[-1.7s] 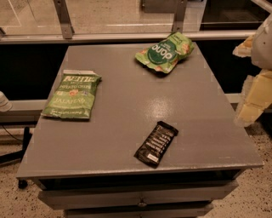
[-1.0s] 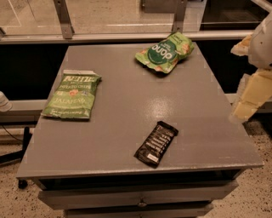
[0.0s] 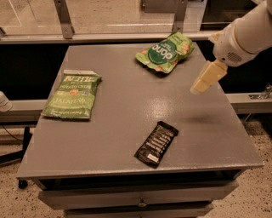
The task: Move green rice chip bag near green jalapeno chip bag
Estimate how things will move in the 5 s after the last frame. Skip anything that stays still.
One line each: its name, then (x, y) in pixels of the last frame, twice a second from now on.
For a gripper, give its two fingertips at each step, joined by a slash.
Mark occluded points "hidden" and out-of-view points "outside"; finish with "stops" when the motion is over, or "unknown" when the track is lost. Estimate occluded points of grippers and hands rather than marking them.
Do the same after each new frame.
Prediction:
green rice chip bag: (165, 53) (165, 53) (165, 53) (165, 53) (165, 53) (165, 53) (164, 52) (162, 53) (162, 55) (161, 62) (151, 64)
robot gripper: (194, 91)/(210, 38) (185, 82)/(203, 37) (176, 73)/(196, 35) (167, 63)/(187, 34) (164, 58)/(181, 36) (163, 56)/(176, 39) (163, 57)/(171, 46) (164, 54)/(169, 48) (168, 53)/(171, 47) (171, 52)/(174, 47) (163, 49)/(165, 45)

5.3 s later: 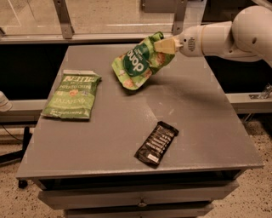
green rice chip bag: (142, 61) (130, 55) (120, 51) (111, 47) (101, 44) (94, 47) (90, 56) (89, 60) (91, 63) stops
robot gripper: (155, 47)/(156, 43) (143, 40)/(145, 37) (133, 37)/(135, 33) (122, 34)/(125, 31) (112, 31)/(115, 29) (105, 34)/(108, 31) (101, 41)/(104, 39) (95, 45)/(101, 41) (86, 49)/(103, 39) (98, 55)/(114, 47) (122, 64)/(143, 50)

